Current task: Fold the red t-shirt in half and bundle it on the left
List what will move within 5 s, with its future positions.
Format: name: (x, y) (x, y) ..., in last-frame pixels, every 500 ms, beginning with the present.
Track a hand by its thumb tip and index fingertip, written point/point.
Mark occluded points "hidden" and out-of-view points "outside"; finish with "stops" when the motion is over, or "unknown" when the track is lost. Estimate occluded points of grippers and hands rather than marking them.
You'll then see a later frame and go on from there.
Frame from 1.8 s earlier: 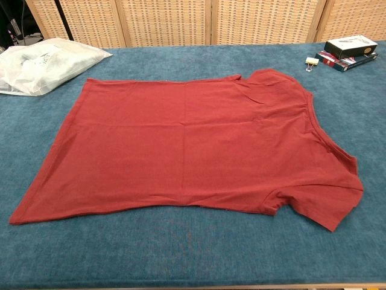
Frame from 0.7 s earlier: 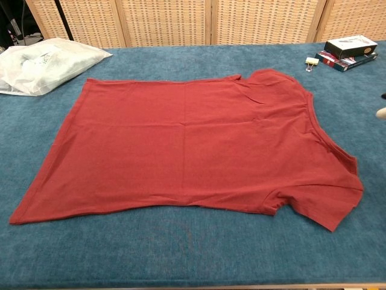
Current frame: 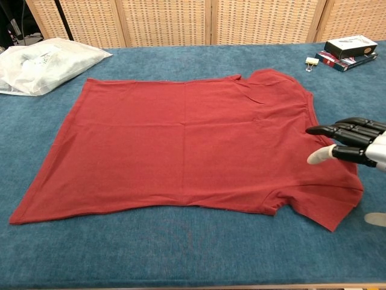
left robot hand: outside outside outside outside outside outside (6, 220)/(27, 175) (16, 226)/(43, 183) (22, 218)/(46, 179) (27, 207)/(47, 179) (30, 208)/(42, 194)
right robot hand: (365, 218)/(308, 161) (342, 209)/(297, 164) (328, 198)/(296, 171) (326, 185)/(308, 180) (325, 181)/(314, 184) (326, 181)/(314, 184) (328, 178)/(317, 181) (329, 176)/(318, 179) stops

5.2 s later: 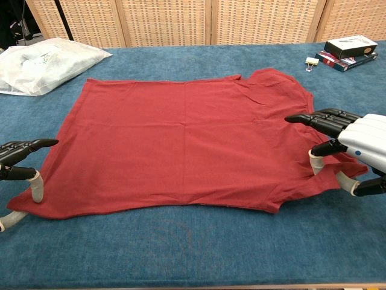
red t-shirt: (186, 146) (186, 146) (187, 153) (190, 181) (191, 208) (192, 219) (192, 218) (194, 198) (193, 185) (194, 174) (198, 166)
left robot hand: (31, 209)/(38, 201) (31, 200)/(39, 203) (18, 210)/(27, 212) (0, 239)/(0, 237) (0, 289)/(0, 287) outside (0, 266)/(0, 260) (12, 197)/(14, 194) (42, 139)/(50, 143) (62, 131)/(69, 134) (62, 129)/(70, 131)
right robot hand: (331, 172)/(320, 176) (330, 172)/(320, 178) (337, 187)/(324, 194) (361, 224)/(346, 230) (385, 289)/(385, 289) (385, 289)/(385, 289) (385, 267)/(385, 270) (370, 185)/(363, 185) (330, 137)/(320, 137) (312, 112)/(304, 115) (314, 98)/(305, 101)

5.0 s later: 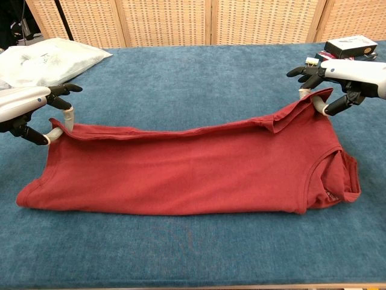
left robot hand: (62, 129)/(70, 131) (66, 130)/(84, 120) (64, 120)/(83, 94) (56, 111)/(77, 78) (42, 101)/(63, 67) (33, 98)/(56, 65) (58, 120)/(78, 100) (74, 129)/(87, 121) (80, 130)/(91, 121) (84, 132)/(92, 124) (84, 133)/(88, 126)
right robot hand: (314, 98)/(305, 101) (317, 101)/(309, 104) (321, 104)/(309, 104) (342, 145)/(309, 94) (385, 112)/(356, 59) outside outside outside outside outside outside

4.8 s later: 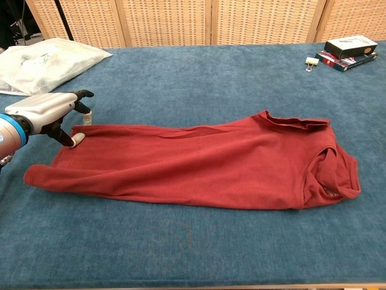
red t-shirt: (201, 163) (201, 162) (192, 160) (125, 143) (58, 127) (31, 123) (29, 124) (52, 122) (69, 122) (76, 125) (80, 128)
left robot hand: (84, 135)/(88, 127) (84, 130)/(87, 123) (72, 123)/(76, 115) (15, 99)/(19, 91) outside outside outside (31, 57)/(35, 51) (68, 68)/(73, 61) (101, 80)/(107, 75) (119, 104)/(131, 75)

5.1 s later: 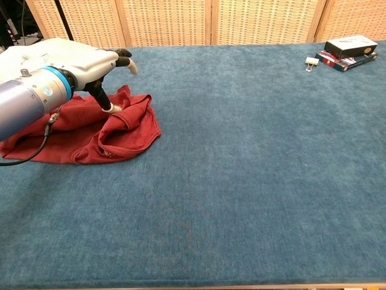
left robot hand: (122, 109)/(136, 74) (98, 82)/(113, 24) (33, 80)/(49, 30) (39, 110)/(56, 76) (49, 108)/(67, 79) (52, 105)/(68, 84) (52, 100)/(58, 93) (55, 95)/(62, 90) (65, 102)/(74, 96) (71, 113)/(80, 111) (73, 129)/(80, 124)

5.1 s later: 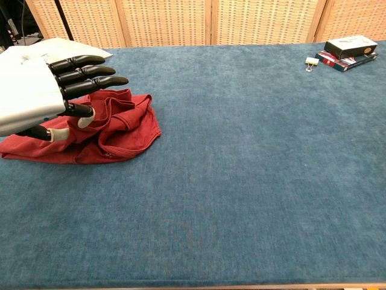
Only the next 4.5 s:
left robot hand: (74, 132)/(80, 127) (74, 119)/(115, 62) (52, 94)/(83, 32) (78, 103)/(109, 51) (101, 108)/(139, 57) (125, 122)/(165, 72) (134, 128)/(175, 80) (131, 117)/(168, 62) (110, 77)/(137, 3) outside

